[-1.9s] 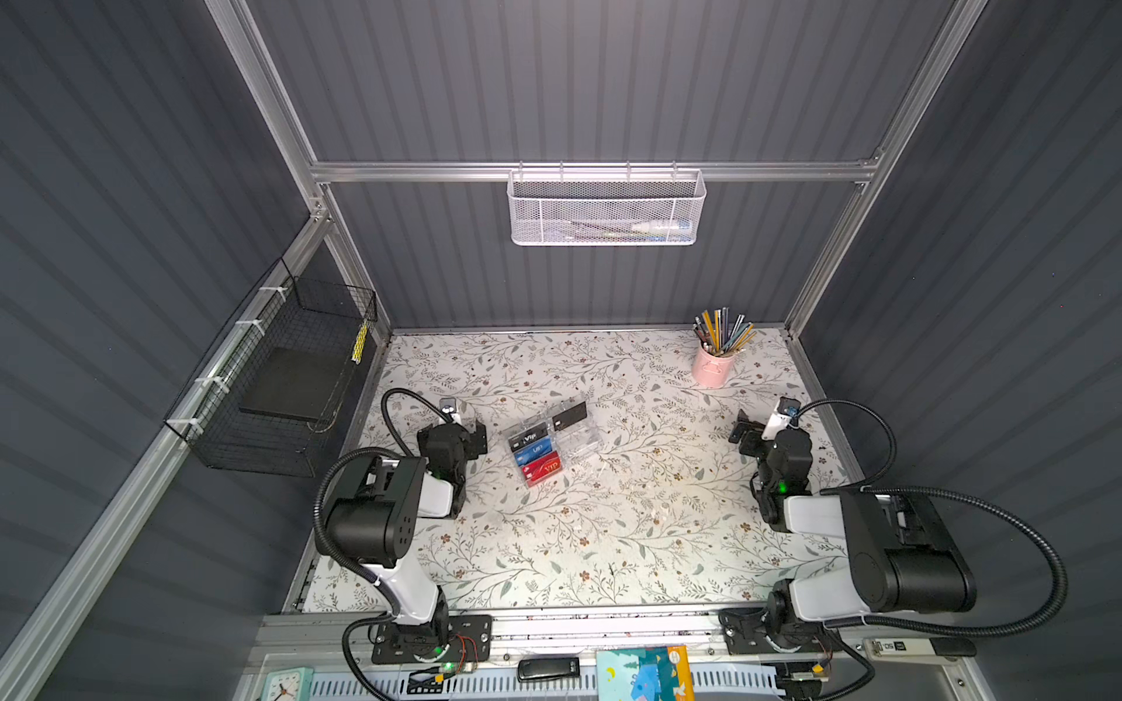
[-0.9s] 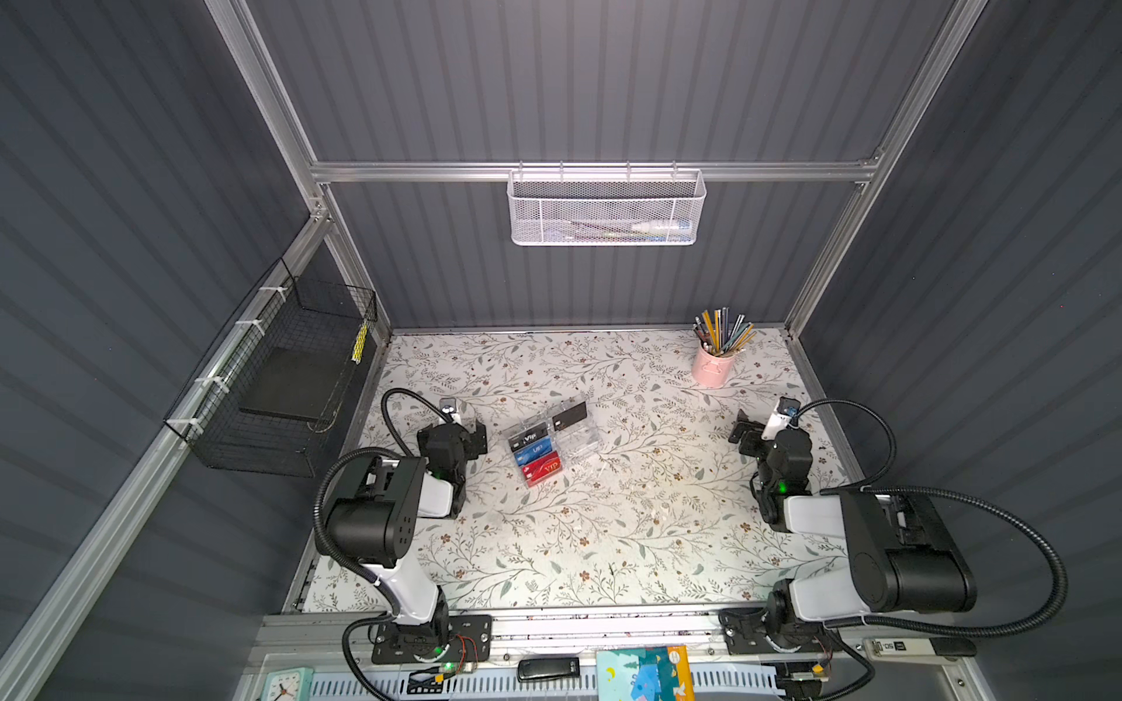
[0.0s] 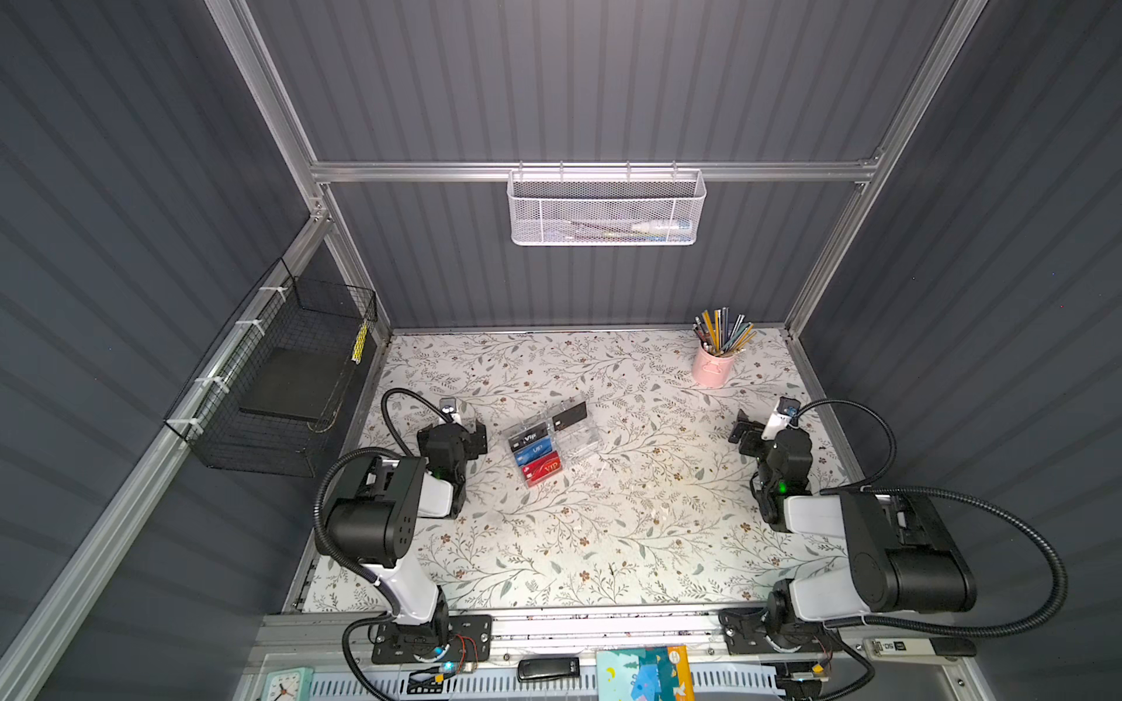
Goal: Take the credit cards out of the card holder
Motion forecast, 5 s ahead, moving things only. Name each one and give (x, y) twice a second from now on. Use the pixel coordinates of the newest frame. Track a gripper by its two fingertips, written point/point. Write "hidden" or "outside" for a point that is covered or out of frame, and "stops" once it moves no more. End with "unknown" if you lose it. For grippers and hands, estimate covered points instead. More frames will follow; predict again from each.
clear acrylic card organizer with cards: (552, 440) (552, 440) (552, 440) (552, 440) (552, 440) (560, 436) (576, 427) (585, 421) stops
robot's left gripper: (434, 426)/(477, 422) (433, 427)/(475, 424) (417, 388)/(461, 373) (478, 430)/(512, 411) (496, 450)/(522, 426) (511, 442)/(535, 419) (533, 424)/(556, 403) (542, 401)/(564, 381) (522, 400)/(553, 384) (539, 420)/(567, 405) (550, 406)/(577, 392)
robot's right gripper: (740, 412)/(784, 421) (741, 411)/(785, 421) (744, 396)/(791, 408) (655, 406)/(695, 400) (605, 435)/(638, 424) (584, 440)/(615, 431) (577, 433)/(608, 427) (580, 427)/(613, 422) (604, 429)/(639, 424) (601, 436)/(635, 434) (599, 432)/(633, 432)

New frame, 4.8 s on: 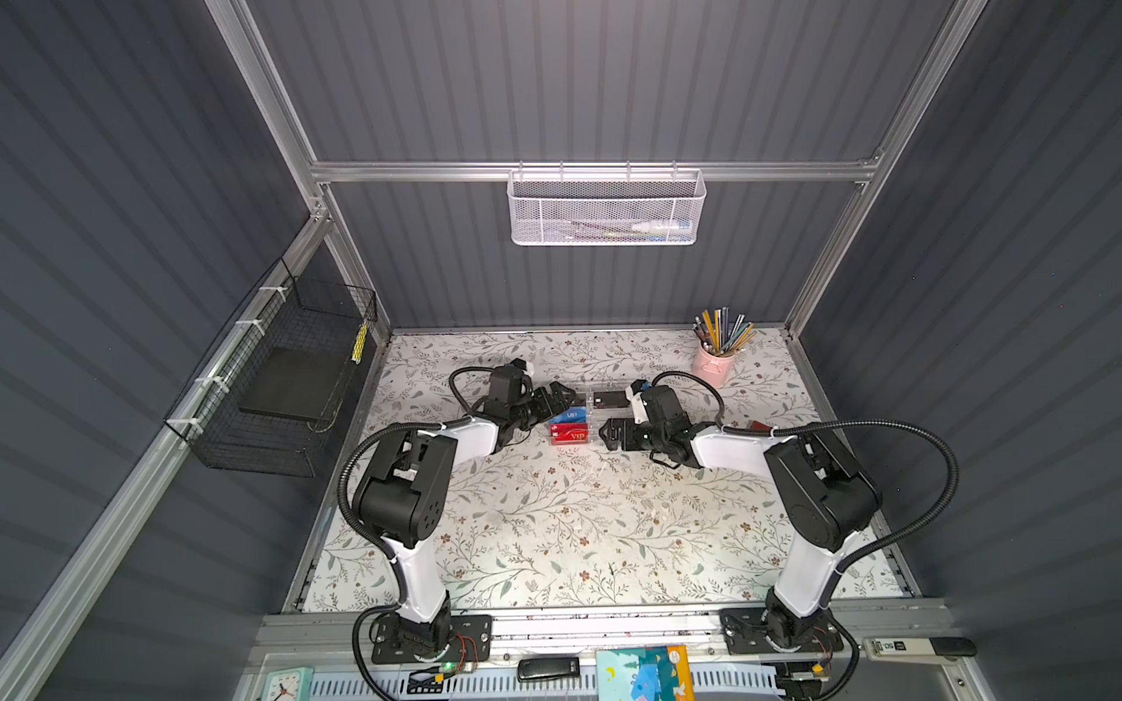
red card holder wallet: (771, 440) (771, 440) hidden (770, 443) (770, 443) (765, 443) (738, 448) (717, 457) stops
robot's left gripper: (549, 409)/(576, 394) (529, 402)/(563, 391) (552, 392)/(594, 399) (650, 396)/(686, 424) (681, 400)/(710, 437) (668, 390)/(703, 420) (656, 396)/(693, 423) (631, 409)/(672, 433) (619, 426)/(662, 446) (611, 441)/(651, 453) (610, 449)/(649, 460)
robot's right gripper: (599, 433)/(633, 432) (620, 421)/(657, 423) (718, 425)/(762, 445) (770, 428)/(807, 461) (766, 417)/(800, 446) (752, 415)/(787, 442) (716, 424)/(753, 445) (689, 450)/(728, 469) (702, 417)/(742, 435) (696, 429)/(735, 445) (687, 443)/(725, 461)

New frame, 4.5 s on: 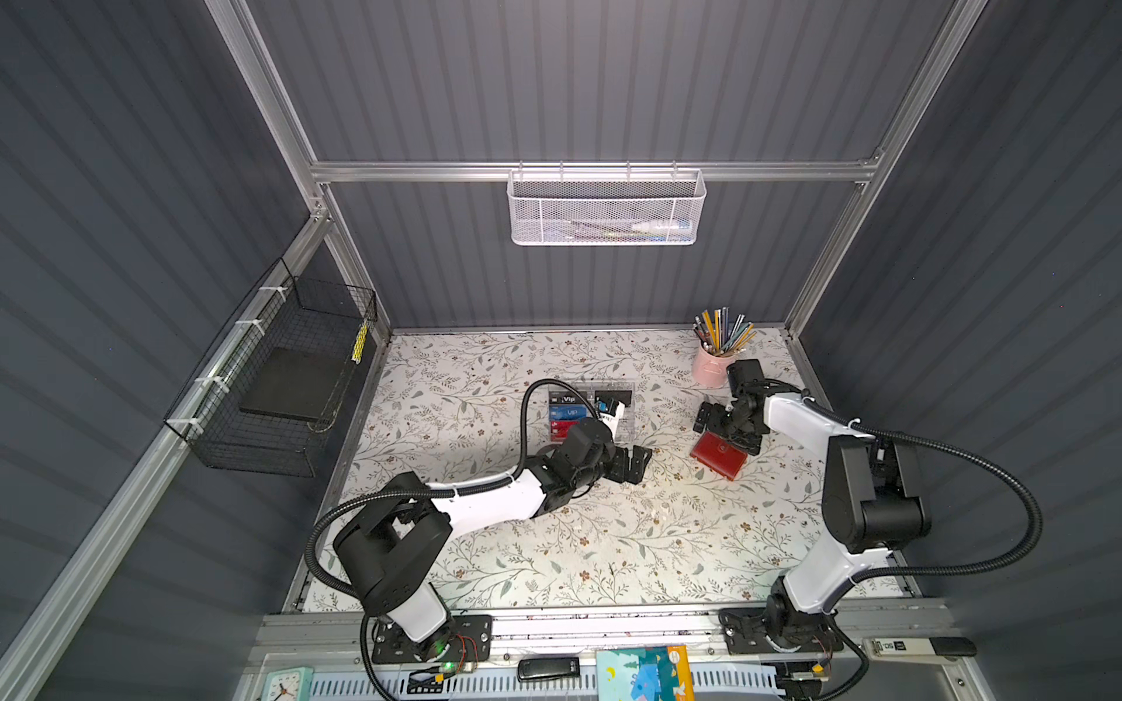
red card holder wallet: (719, 456) (713, 453) (707, 451) (705, 449) (703, 446) (699, 445) (694, 442) (694, 442) (682, 414) (669, 401) (660, 395)
robot's left gripper: (611, 441)/(651, 453) (610, 449)/(649, 460) (608, 447)/(647, 459) (608, 450)/(648, 461) (613, 452)/(651, 464) (617, 449)/(655, 461) (616, 449)/(655, 462) (617, 449)/(655, 462) (637, 426)/(670, 439) (652, 413)/(677, 429) (644, 402)/(668, 417)
robot's right gripper: (696, 429)/(735, 445) (687, 443)/(725, 461) (691, 441)/(730, 461) (706, 425)/(737, 452) (705, 426)/(726, 446) (706, 431)/(719, 445) (710, 436)/(714, 440) (708, 434)/(709, 436) (693, 396)/(694, 397) (672, 380)/(673, 381) (667, 376)/(668, 377)

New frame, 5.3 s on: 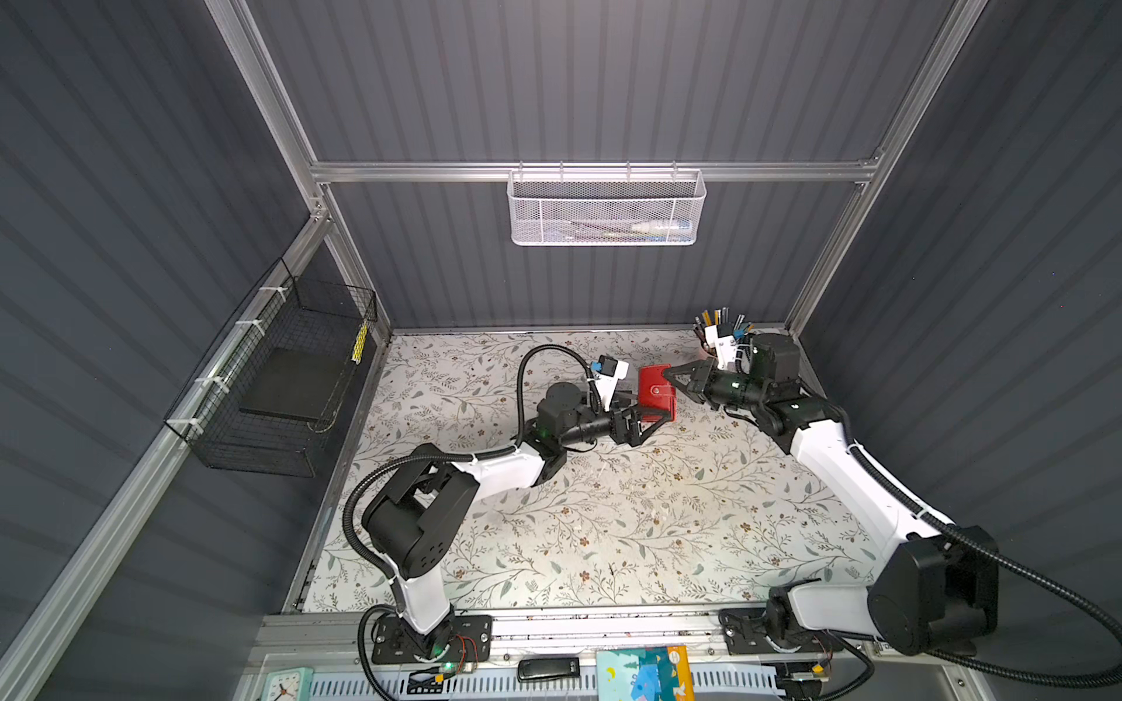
red card holder wallet: (656, 393) (655, 394) (652, 395) (651, 401) (650, 402) (649, 403) (634, 404) stops
robot's left gripper: (649, 401)/(670, 416) (649, 404)/(662, 413) (646, 403)/(659, 412) (644, 406)/(659, 416) (647, 408)/(655, 413) (646, 410)/(650, 412) (624, 410)/(630, 411) stops
robot's right gripper: (663, 373)/(664, 374) (660, 375)/(661, 376) (660, 379)/(661, 380) (662, 381)/(663, 382) (662, 383)/(663, 384) (662, 386)/(672, 389) (669, 388)/(697, 398) (643, 403)/(667, 412) (634, 408)/(653, 415) (634, 409)/(646, 413) (637, 407)/(640, 408)

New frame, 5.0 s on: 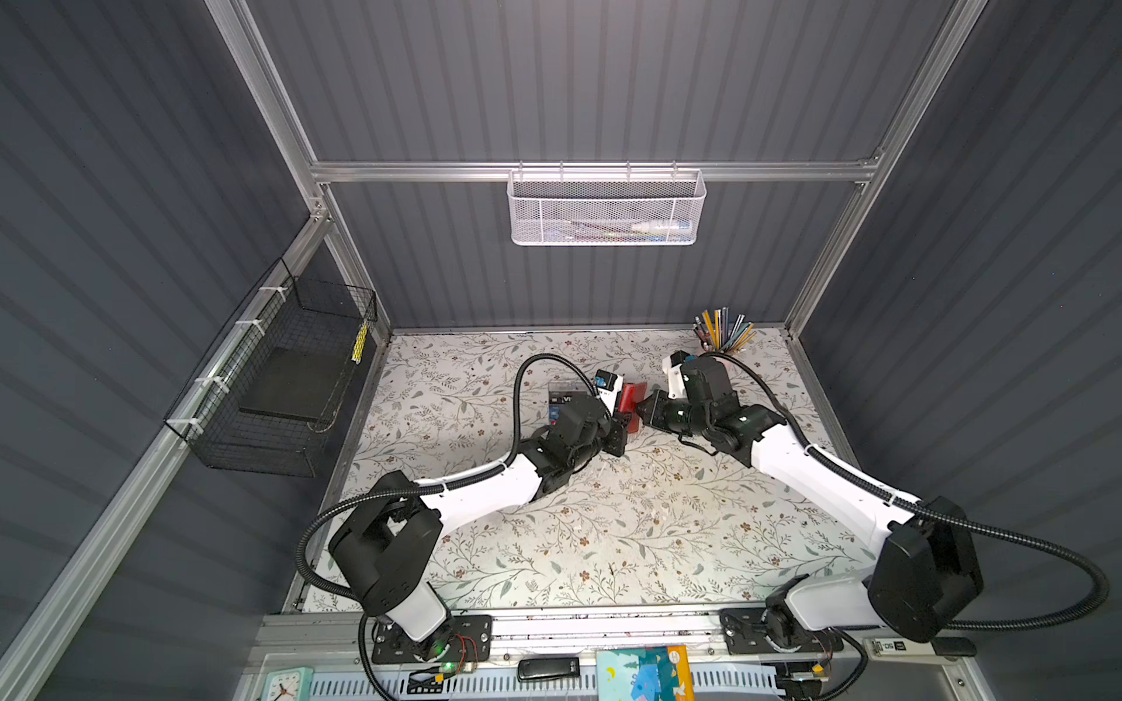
red card holder wallet: (631, 408) (628, 407) (630, 405) (631, 404) (628, 407) (628, 407) (627, 420) (626, 443) (624, 465) stops
robot's left gripper: (625, 414)/(632, 416) (622, 414)/(628, 416) (619, 407)/(626, 409) (624, 412)/(631, 414) (623, 415)/(629, 416) (624, 413)/(630, 414) (611, 423)/(625, 425) (592, 448)/(612, 449) (581, 454)/(602, 455) (567, 454)/(605, 454) (567, 460)/(608, 460)
robot's right gripper: (636, 407)/(640, 408) (639, 407)/(641, 407) (648, 412)/(650, 413) (644, 405)/(653, 409) (640, 409)/(649, 413) (644, 408)/(646, 409) (644, 422)/(645, 423) (640, 442)/(641, 443) (629, 455)/(631, 456) (639, 453)/(641, 454) (665, 452)/(668, 454)

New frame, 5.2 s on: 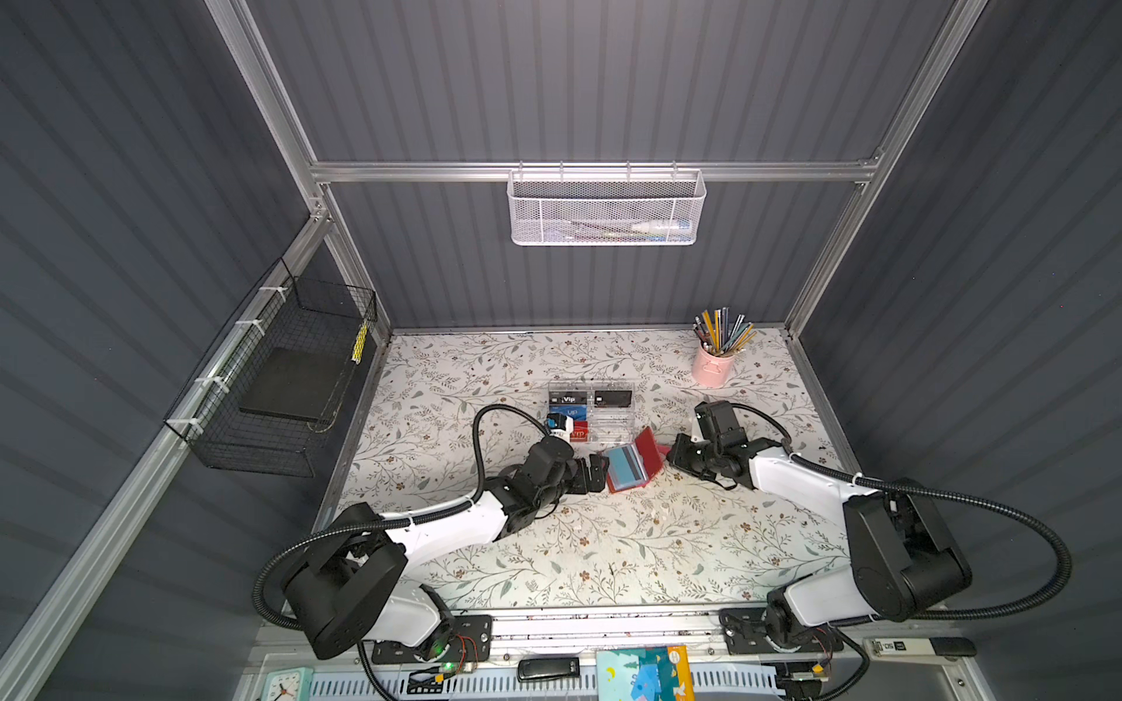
red card holder wallet: (633, 461) (635, 461) (634, 464) (633, 466) (635, 465) (635, 465) (626, 465) (617, 467) (610, 470) (602, 474) (600, 475)
robot's left gripper: (569, 461)/(608, 462) (588, 453)/(626, 453) (631, 444)/(666, 441) (645, 451)/(678, 441) (645, 452)/(677, 440) (634, 451)/(665, 437) (623, 452)/(653, 438) (612, 453)/(641, 436) (606, 459)/(632, 440) (595, 455)/(620, 434) (581, 459)/(608, 438)
robot's right gripper: (667, 456)/(672, 458) (675, 462)/(688, 467) (676, 454)/(691, 461) (688, 459)/(704, 467) (676, 467)/(688, 475) (663, 466)/(671, 473) (660, 459)/(666, 465) (649, 458)/(655, 463) (634, 463)/(639, 466) (626, 470)/(631, 474) (624, 471)/(629, 474)

